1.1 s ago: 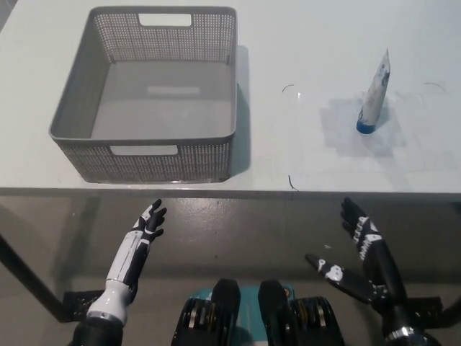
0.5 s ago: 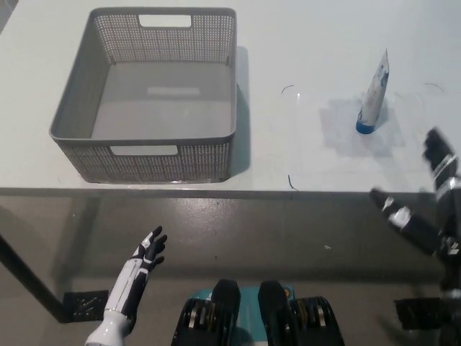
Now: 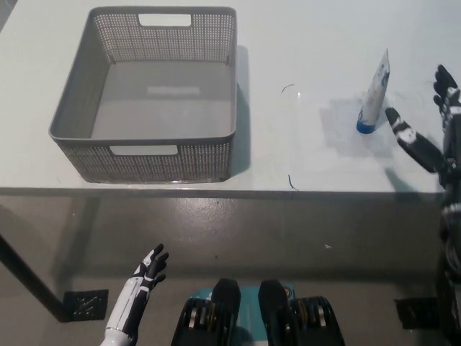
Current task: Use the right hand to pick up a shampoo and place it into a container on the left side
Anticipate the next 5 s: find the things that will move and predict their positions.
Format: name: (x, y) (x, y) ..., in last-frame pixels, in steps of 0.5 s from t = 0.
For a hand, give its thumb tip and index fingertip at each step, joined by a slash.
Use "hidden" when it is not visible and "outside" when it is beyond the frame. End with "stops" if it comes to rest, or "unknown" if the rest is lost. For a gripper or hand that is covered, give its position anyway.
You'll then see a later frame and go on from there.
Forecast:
white and blue shampoo tube: (375, 96) (375, 96) (375, 96) (375, 96) (369, 98) (379, 103) (389, 59) (336, 0) (212, 9) (170, 54) (182, 90)
left hand: (153, 251)/(162, 244) (153, 249)/(161, 242) (153, 247)/(162, 241) (154, 241)/(163, 235) (155, 236)/(163, 230) (154, 228)/(163, 221) (154, 228)/(163, 221) (154, 228)/(163, 221) (159, 226)/(169, 220) (167, 222)/(176, 215) (170, 220)/(180, 213)
right hand: (388, 110)/(441, 66) (372, 81)/(415, 55) (360, 89)/(400, 73) (346, 95)/(389, 81) (351, 92)/(358, 82) (363, 87)/(362, 71) (374, 43)/(379, 17) outside outside (148, 30)/(151, 8) (160, 63)/(163, 39)

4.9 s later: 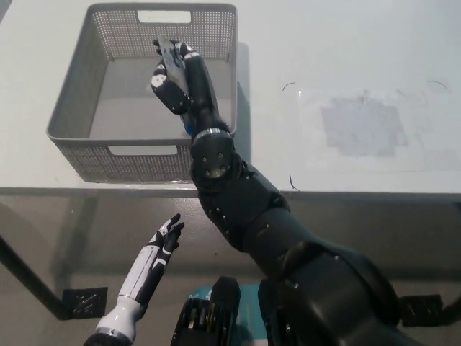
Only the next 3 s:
white and blue shampoo tube: (179, 86) (194, 105) (191, 99) (199, 103) (201, 104) stops
left hand: (170, 221)/(179, 214) (172, 216)/(181, 210) (173, 216)/(182, 209) (174, 214)/(184, 208) (174, 217)/(183, 211) (169, 223)/(178, 218) (162, 238)/(170, 231)
right hand: (160, 64)/(160, 41) (158, 58)/(174, 33) (130, 68)/(169, 24) (160, 0)/(212, 0) (261, 29)/(322, 0) (321, 185)/(371, 127) (310, 260)/(346, 208)

